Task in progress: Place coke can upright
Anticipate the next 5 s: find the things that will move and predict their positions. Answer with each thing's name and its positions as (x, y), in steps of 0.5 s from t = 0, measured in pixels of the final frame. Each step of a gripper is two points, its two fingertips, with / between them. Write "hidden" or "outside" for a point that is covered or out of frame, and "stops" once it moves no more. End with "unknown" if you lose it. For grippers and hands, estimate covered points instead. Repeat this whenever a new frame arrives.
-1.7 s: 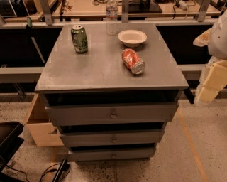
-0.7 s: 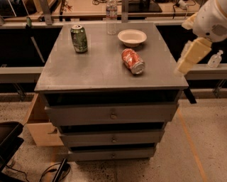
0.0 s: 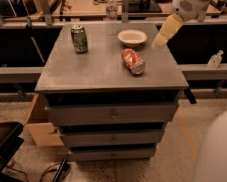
robot gripper: (154, 48)/(170, 10) (148, 38)/(173, 10) (145, 36)/(178, 14) (136, 38)/(174, 23) (130, 40)/(170, 28) (124, 42)/(165, 31) (119, 43)/(161, 34) (120, 52)/(160, 44) (122, 59)/(160, 51) (120, 61)/(158, 52) (119, 62)/(156, 53)

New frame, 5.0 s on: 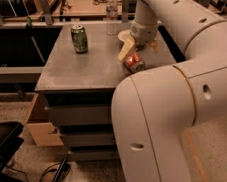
red coke can: (133, 61) (133, 61) (133, 61) (133, 61) (133, 61) (134, 60) (135, 60) (137, 57) (140, 50) (143, 43) (146, 38)
robot gripper: (119, 62)/(156, 53) (120, 63)/(158, 55) (121, 63)/(157, 55) (121, 63)/(155, 55) (121, 64)/(150, 56) (123, 64)/(147, 56) (126, 64)/(144, 56) (128, 62)/(143, 53) (131, 55)/(145, 48) (133, 48)/(146, 42) (136, 43)/(146, 37)

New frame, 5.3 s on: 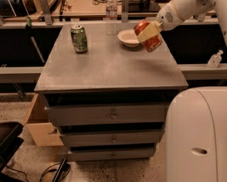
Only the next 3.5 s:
red coke can: (148, 36) (152, 37) (155, 41) (155, 46) (154, 52) stops
robot gripper: (139, 40)/(146, 34) (143, 41)/(149, 34) (146, 45)/(151, 37) (147, 50)/(150, 41) (146, 56)/(149, 46) (145, 57)/(149, 48) stops

